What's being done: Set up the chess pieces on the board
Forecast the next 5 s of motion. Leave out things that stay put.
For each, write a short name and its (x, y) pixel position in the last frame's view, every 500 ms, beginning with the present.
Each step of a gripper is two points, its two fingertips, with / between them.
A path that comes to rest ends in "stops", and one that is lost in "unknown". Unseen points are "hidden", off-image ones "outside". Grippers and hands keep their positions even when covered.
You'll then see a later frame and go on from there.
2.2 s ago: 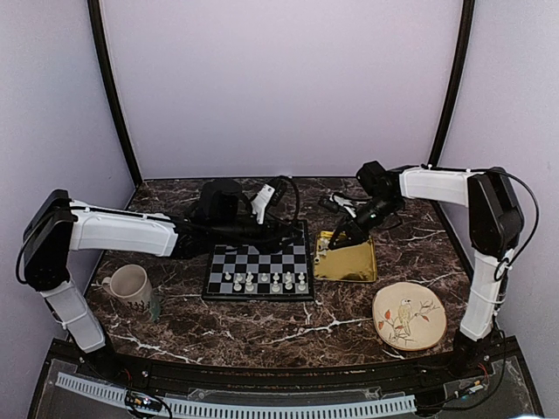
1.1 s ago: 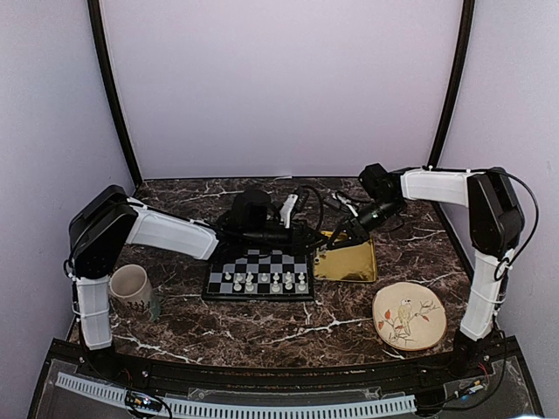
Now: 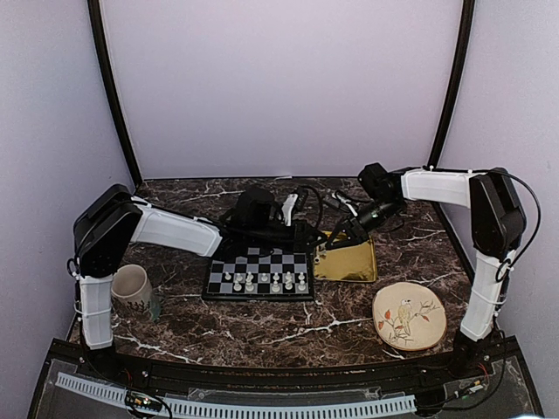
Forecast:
tall white chess piece: hidden hidden (289, 244) hidden hidden hidden hidden (262, 285) stops
robot's left gripper: (318, 238)/(325, 239) (320, 239)/(323, 239) (287, 237)/(290, 239) (268, 278)/(270, 281) (261, 280)/(264, 283) (261, 280)/(265, 285) (260, 279)/(266, 286) (267, 249)/(274, 257) (275, 233)/(284, 240) stops
robot's right gripper: (327, 247)/(328, 245) (328, 249)/(328, 245) (337, 236)/(352, 217) (354, 223)/(371, 210) (352, 230)/(365, 219) (351, 233)/(363, 223) (351, 234)/(362, 225) (345, 235)/(351, 228) (328, 255)/(332, 248) (322, 257)/(326, 248) (322, 258)/(325, 252)

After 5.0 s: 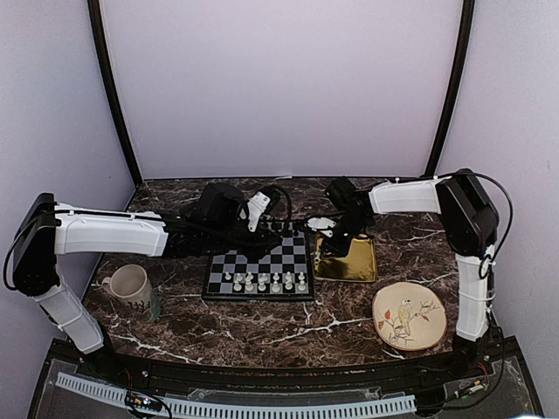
white chess rook: (321, 253) (321, 253) (319, 239) (316, 234) (315, 234) (297, 233) (227, 263) hidden hidden hidden hidden
robot's left gripper: (271, 234)/(281, 241) (273, 234)/(283, 240) (290, 234)/(300, 236) (307, 233)/(314, 230) (314, 232)/(316, 230) (297, 226)/(299, 226) (224, 255)/(228, 256) (209, 275)/(213, 276) (213, 282)/(217, 283) stops
robot's right gripper: (322, 258)/(325, 252) (323, 256)/(325, 252) (322, 232)/(323, 228) (318, 238)/(319, 235) (317, 239)/(318, 235) (330, 246)/(332, 237) (332, 241)/(335, 232) (332, 243)/(334, 234) stops

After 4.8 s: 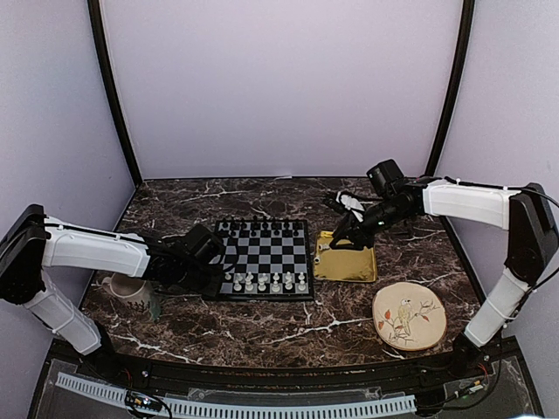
white chess knight: (324, 247) (324, 247) (324, 247) (324, 247) (324, 249) (326, 258) (328, 261) (329, 262) (330, 262) (328, 253) (319, 230)
robot's left gripper: (213, 282)/(218, 283) (212, 281)/(218, 282) (210, 282)/(218, 284) (206, 268)/(220, 272) (229, 249)/(242, 252) (235, 248)/(248, 251) (238, 250)/(251, 253) (240, 252)/(253, 255) (241, 254)/(253, 256) (242, 252)/(255, 255) (281, 220)/(289, 217)
robot's right gripper: (331, 246)/(334, 238) (331, 247)/(334, 238) (331, 248)/(334, 240) (330, 239)/(334, 231) (324, 246)/(329, 240) (319, 252)/(324, 246) (323, 253)/(327, 247) (325, 257)/(330, 250) (328, 268)/(331, 262) (331, 263)/(333, 259) (322, 227)/(323, 223)

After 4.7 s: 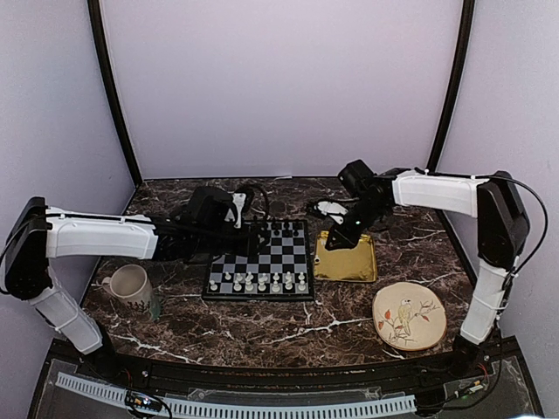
white chess knight: (326, 245) (315, 220) (313, 223) (293, 228) (271, 233) (249, 239) (229, 268) hidden hidden hidden hidden
robot's left gripper: (256, 238)/(268, 240) (289, 221)/(296, 217) (307, 220)/(311, 215) (314, 225)/(315, 223) (308, 226)/(310, 225) (246, 234)/(248, 235) (225, 263)/(228, 264) (226, 275)/(228, 276) (227, 279)/(230, 281) stops
robot's right gripper: (328, 247)/(330, 244) (319, 226)/(320, 223) (317, 229)/(318, 225) (316, 231)/(317, 227) (329, 241)/(332, 232) (343, 239)/(347, 231) (342, 241)/(346, 233) (342, 242)/(345, 235) (342, 243)/(345, 236) stops

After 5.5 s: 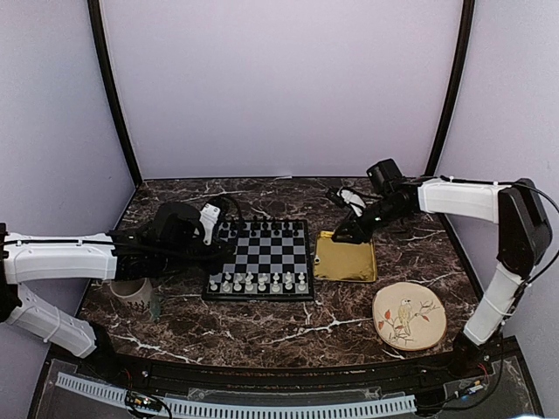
white chess pawn: (317, 259) (317, 259) (317, 259) (319, 256) (322, 251) (326, 251) (327, 251) (324, 241) (312, 228) stops
robot's left gripper: (226, 245)/(234, 249) (227, 233)/(236, 236) (228, 233)/(238, 236) (230, 235)/(240, 238) (233, 238)/(243, 241) (233, 238)/(243, 241) (234, 239)/(244, 242) (250, 238)/(261, 241) (294, 225)/(301, 224) (303, 230)/(309, 228) (308, 228)/(311, 227)
robot's right gripper: (333, 239)/(337, 234) (316, 253)/(320, 248) (316, 257)/(320, 252) (317, 258)/(323, 252) (319, 256)/(326, 250) (324, 256)/(330, 250) (327, 255)/(331, 250) (326, 243)/(328, 240) (315, 231)/(316, 229) stops

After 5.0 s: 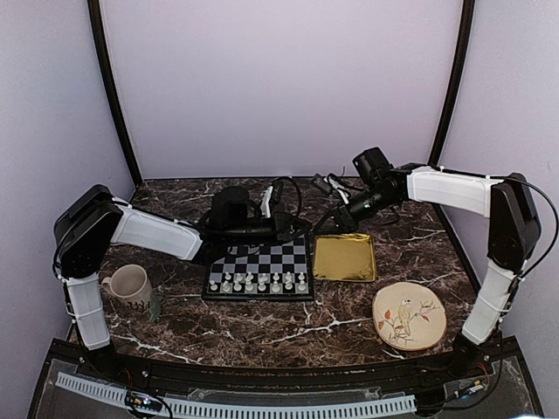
white chess pawn: (312, 229) hidden hidden hidden hidden (251, 234) (213, 263) (214, 273) stops
robot's left gripper: (308, 228)/(311, 227) (310, 228)/(313, 227) (310, 229)/(313, 228) (311, 229)/(313, 228) (306, 230)/(308, 230) (247, 229)/(249, 229) (213, 259)/(215, 260) (216, 270)/(219, 271) (216, 272)/(218, 272) (213, 272)/(221, 274) (209, 230)/(220, 233)
robot's right gripper: (314, 232)/(315, 231) (315, 235)/(316, 234) (314, 234)/(315, 232) (314, 233)/(315, 232) (316, 235)/(319, 231) (331, 233)/(333, 228) (331, 237)/(333, 232) (331, 238)/(333, 233) (332, 239)/(333, 233) (332, 239)/(333, 234) (357, 191)/(364, 184)

